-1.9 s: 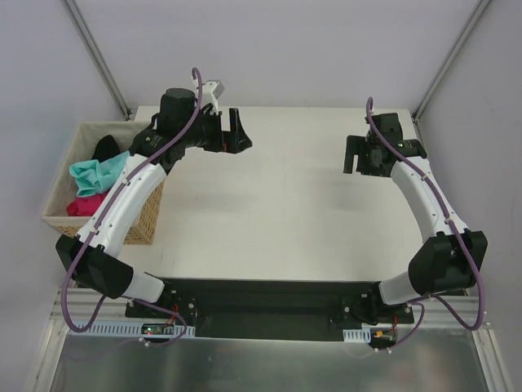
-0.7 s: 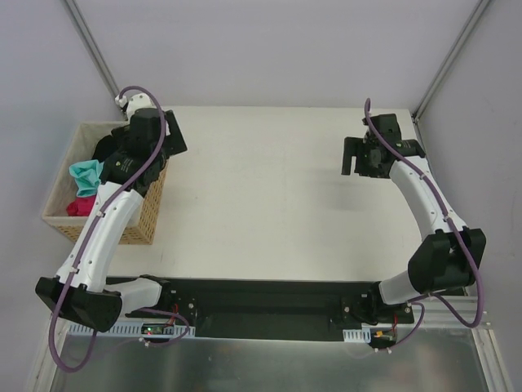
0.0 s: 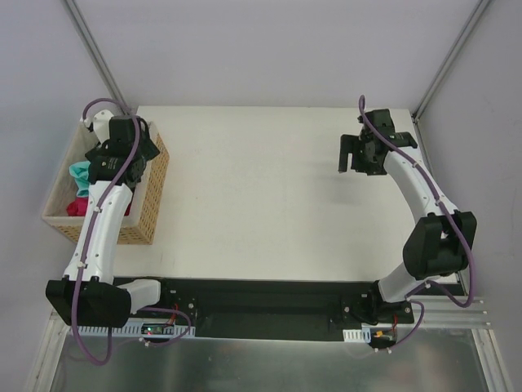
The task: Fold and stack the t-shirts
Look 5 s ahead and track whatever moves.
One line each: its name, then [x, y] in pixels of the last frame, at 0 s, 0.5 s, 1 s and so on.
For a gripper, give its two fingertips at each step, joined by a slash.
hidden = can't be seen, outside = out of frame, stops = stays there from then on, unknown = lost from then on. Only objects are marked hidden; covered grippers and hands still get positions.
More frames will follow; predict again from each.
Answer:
teal t-shirt: [104, 171] [104, 171] [104, 171] [108, 171] [115, 168] [141, 169] [181, 175] [225, 183] [245, 198] [250, 205] [255, 206]
robot's left gripper: [114, 170]/[142, 151] [97, 181]/[122, 157] [81, 193]/[102, 167] [107, 180]/[108, 179] [117, 174]/[117, 174] [139, 162]/[140, 162] [192, 161]/[193, 161] [233, 173]/[234, 173] [245, 175]/[250, 176] [238, 174]/[251, 176] [232, 178]/[246, 180]
robot's right gripper: [341, 171]/[367, 173] [338, 157]/[364, 159] [313, 151]/[339, 148] [312, 152]/[338, 148] [311, 162]/[337, 158] [312, 176]/[338, 172] [316, 177]/[343, 174] [329, 171]/[357, 166] [351, 159]/[382, 157] [347, 160]/[377, 159] [311, 180]/[337, 175]

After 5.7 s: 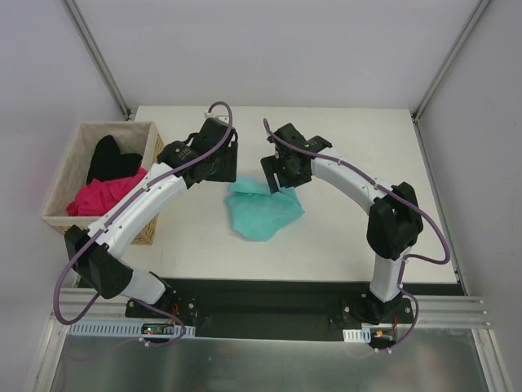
teal t-shirt: [261, 208] [261, 208] [261, 208] [262, 203] [263, 185] [268, 170] [281, 160] [283, 158] [275, 167] [270, 215] [270, 215]
robot's left gripper: [217, 173]/[232, 175] [211, 176]/[227, 177] [206, 177]/[223, 178] [206, 177]/[222, 178] [204, 178]/[220, 179] [203, 177]/[219, 178] [206, 178]/[222, 179] [211, 176]/[227, 178] [215, 173]/[231, 175] [215, 168]/[231, 170] [214, 168]/[230, 169]
robot's right gripper: [272, 192]/[293, 186] [262, 196]/[281, 192] [273, 197]/[278, 196] [277, 190]/[277, 190] [270, 157]/[270, 157] [277, 145]/[277, 145] [289, 128]/[289, 128] [293, 107]/[293, 107] [282, 117]/[282, 117] [275, 136]/[301, 117] [283, 145]/[302, 136]

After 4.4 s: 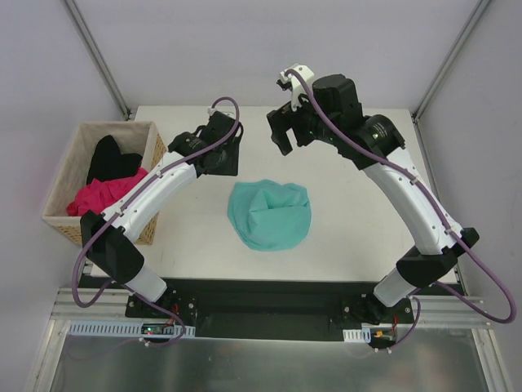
teal t-shirt: [270, 215] [270, 215] [270, 215] [270, 215] [272, 210] [276, 197] [279, 186] [278, 181] [291, 171] [301, 163] [301, 160]
robot's left gripper: [215, 168]/[231, 170] [215, 168]/[230, 169] [201, 168]/[217, 168] [196, 170]/[213, 169] [197, 170]/[214, 170] [199, 170]/[216, 170] [202, 171]/[218, 171] [202, 173]/[218, 173] [201, 172]/[218, 173] [203, 173]/[220, 174] [224, 185]/[239, 187]
robot's right gripper: [273, 137]/[300, 118] [287, 140]/[304, 132] [268, 177]/[288, 170] [267, 199]/[280, 196] [269, 172]/[270, 172] [272, 139]/[272, 139] [250, 160]/[251, 160] [270, 137]/[270, 137] [300, 118]/[300, 118] [310, 95]/[310, 95] [316, 90]/[316, 90]

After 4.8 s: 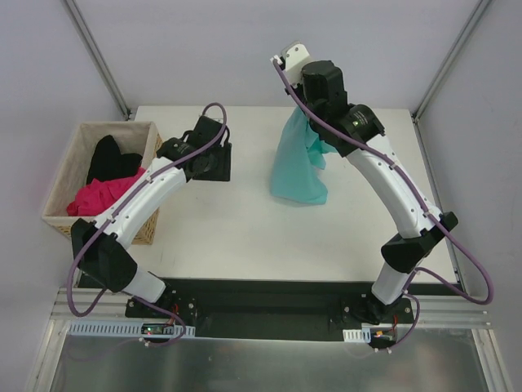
teal t-shirt: [301, 160] [302, 160] [303, 160] [305, 162] [307, 161] [310, 160] stops
robot's left gripper: [210, 176]/[226, 177] [241, 192]/[256, 195] [259, 206]/[268, 208] [263, 198]/[277, 203] [268, 184]/[283, 185] [278, 189]/[291, 190] [285, 187]/[292, 187] [286, 186]/[296, 186] [279, 176]/[289, 173] [291, 167]/[300, 162] [272, 177]/[279, 170]
robot's right gripper: [314, 90]/[314, 90] [316, 89]/[316, 89] [319, 91]/[319, 91] [317, 94]/[317, 94] [321, 93]/[321, 93] [320, 95]/[320, 95] [322, 98]/[322, 98] stops

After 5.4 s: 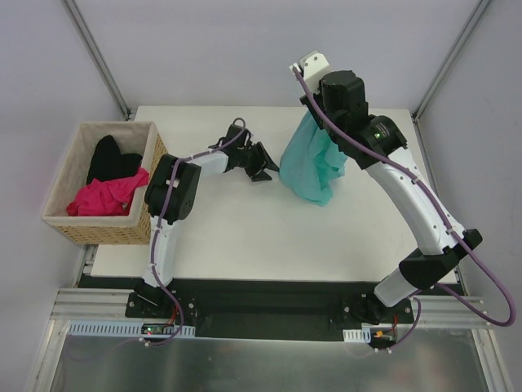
teal t-shirt: [312, 160] [315, 161] [320, 163] [322, 164] [322, 164] [321, 165] [317, 166] [296, 156] [280, 151] [264, 140] [265, 152]
robot's left gripper: [272, 177]/[280, 170] [280, 173]/[288, 165] [290, 173]/[297, 166] [294, 178]/[302, 171] [293, 183]/[299, 177] [296, 186]/[296, 185] [292, 186]/[292, 185] [256, 163]/[256, 163] [227, 148]/[227, 147] [188, 127]/[189, 126] [174, 115]/[174, 115]
robot's right gripper: [323, 101]/[323, 101] [323, 99]/[323, 99] [323, 98]/[323, 98] [322, 98]/[322, 98] [322, 99]/[322, 98] [322, 99]/[322, 99] [322, 99]/[322, 99] [329, 97]/[329, 97] [348, 98]/[348, 98] [355, 96]/[355, 96] [353, 95]/[353, 95]

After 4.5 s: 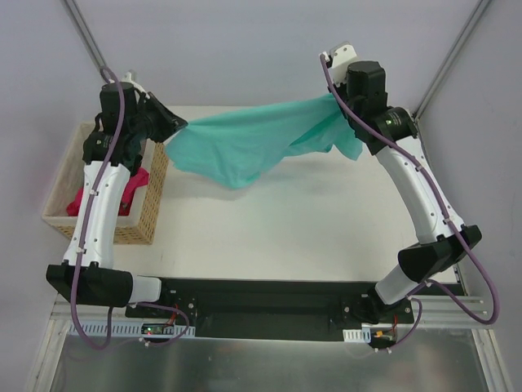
teal t-shirt: [263, 138] [266, 153] [297, 171] [341, 184] [336, 186] stops
robot's left gripper: [184, 121]/[184, 121] [174, 120]/[174, 120] [150, 146]/[150, 146] [146, 150]/[147, 150] [148, 159]/[148, 159] [147, 162]/[147, 162] [152, 162]/[152, 162] [162, 164]/[163, 164] [162, 163]/[163, 163] [159, 159]/[160, 159] [155, 159]/[155, 159]
robot's right gripper: [354, 94]/[355, 94] [351, 101]/[351, 101] [375, 132]/[375, 132] [378, 138]/[378, 138] [350, 138]/[350, 138] [368, 142]/[368, 142] [366, 157]/[389, 155] [368, 148]/[369, 148] [331, 176]/[331, 176] [317, 184]/[317, 184] [313, 196]/[313, 196]

